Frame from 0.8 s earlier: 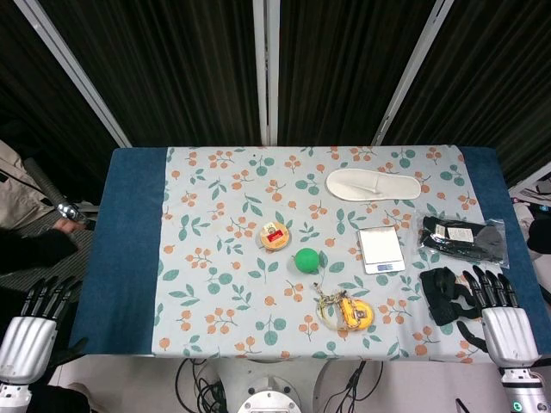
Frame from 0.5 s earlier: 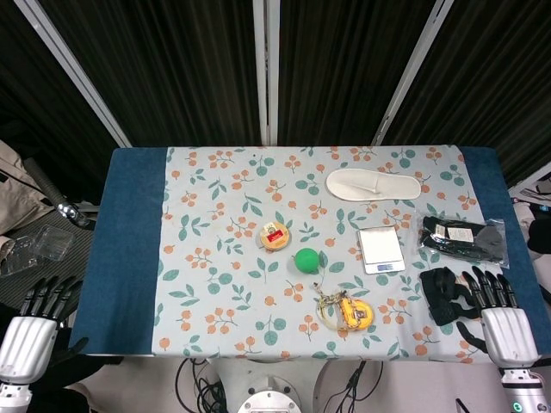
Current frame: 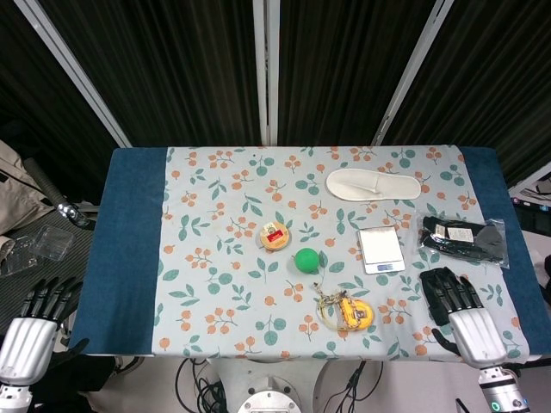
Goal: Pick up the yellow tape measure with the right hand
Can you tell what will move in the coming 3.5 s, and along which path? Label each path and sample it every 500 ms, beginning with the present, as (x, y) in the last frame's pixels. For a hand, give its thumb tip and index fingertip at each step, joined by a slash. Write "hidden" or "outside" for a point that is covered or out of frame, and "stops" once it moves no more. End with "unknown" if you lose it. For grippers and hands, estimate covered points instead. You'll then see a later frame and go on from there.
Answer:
yellow tape measure: (354, 313) (354, 313) (354, 313) (355, 313) (369, 277) (380, 250) (385, 245) (386, 246)
right robot hand: (433, 330)/(430, 280) (383, 336)/(357, 293) (356, 330)/(329, 291) (353, 329)/(338, 306) (365, 294)/(354, 270) (376, 267)/(366, 242) (380, 258)/(372, 234) (381, 260)/(374, 235)

